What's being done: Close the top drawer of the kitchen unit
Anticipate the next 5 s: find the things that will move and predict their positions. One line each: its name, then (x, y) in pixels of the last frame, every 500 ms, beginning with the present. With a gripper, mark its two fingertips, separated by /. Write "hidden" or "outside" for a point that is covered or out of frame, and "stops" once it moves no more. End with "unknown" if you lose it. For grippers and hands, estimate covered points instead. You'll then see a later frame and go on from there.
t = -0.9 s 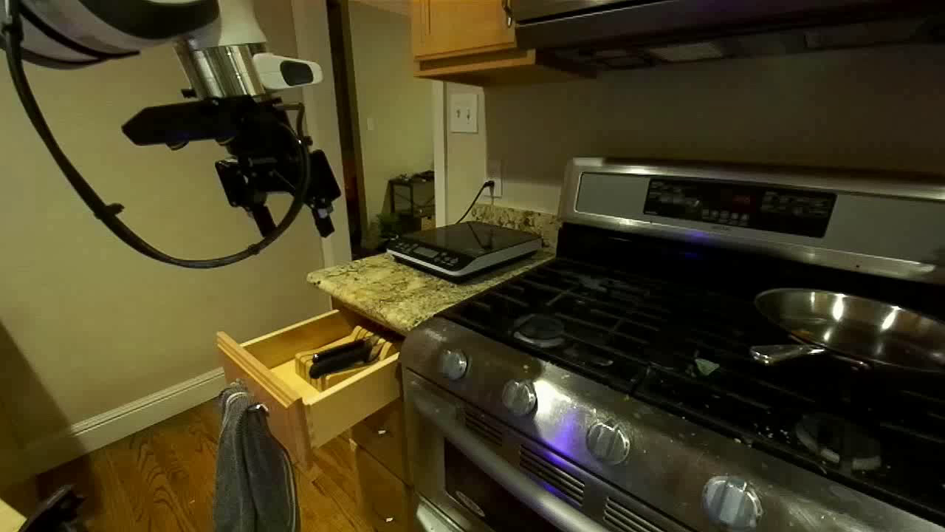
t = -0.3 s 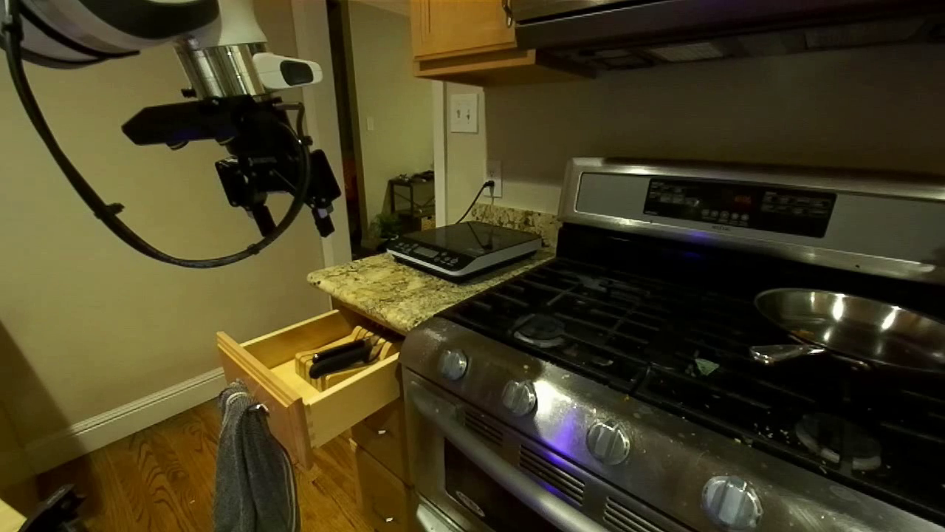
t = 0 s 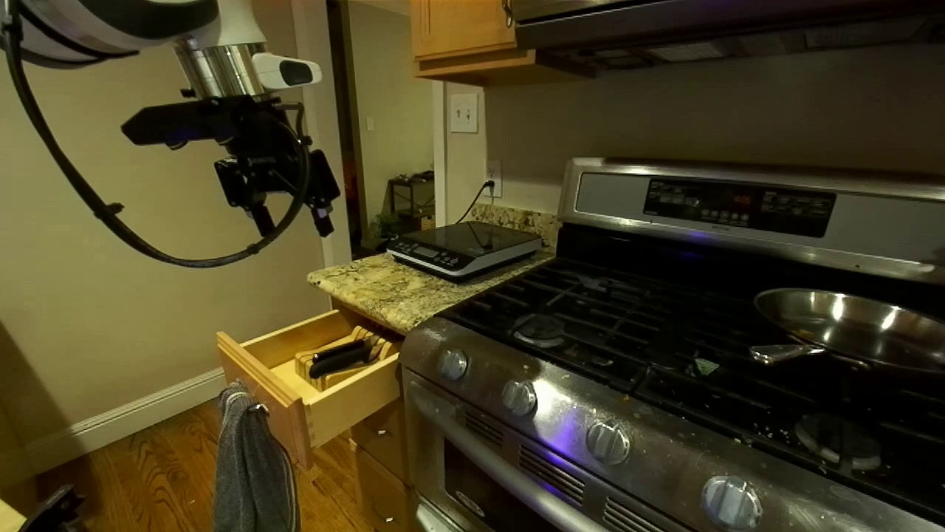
wooden drawer with knives: (313, 381) (313, 381) (313, 381) (313, 381) (313, 381) (313, 381) (313, 381) (313, 381) (318, 379) (333, 371) (347, 364)
gray dish towel: (253, 471) (253, 471) (253, 471) (253, 471) (253, 471) (253, 471) (253, 471) (253, 471) (254, 471) (272, 465) (296, 458)
gripper: (326, 232)/(274, 234) (290, 248)/(232, 253) (259, 260)/(197, 270) (257, 262)/(196, 272) (241, 288)/(178, 301) (212, 339)/(170, 350) (193, 370)/(184, 372) (200, 386)/(195, 387) (232, 375)/(228, 376) (260, 363)/(256, 365) (289, 346)/(285, 348)

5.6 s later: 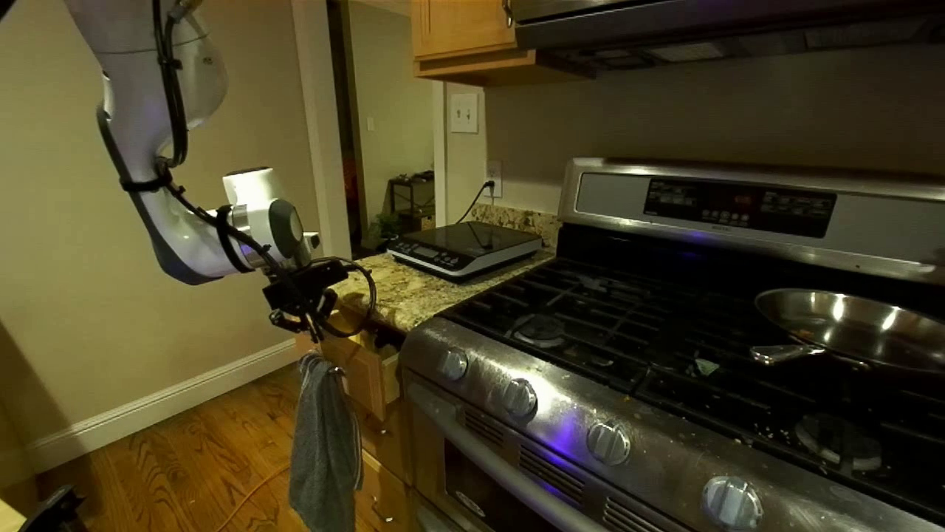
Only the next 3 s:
gray dish towel: (325, 448) (343, 438) stops
gripper: (321, 338)/(318, 340) (337, 330)/(334, 332) (335, 322)/(333, 324) (295, 331)/(292, 333) (261, 336)/(236, 342) (257, 303)/(203, 312) (257, 301)/(199, 311)

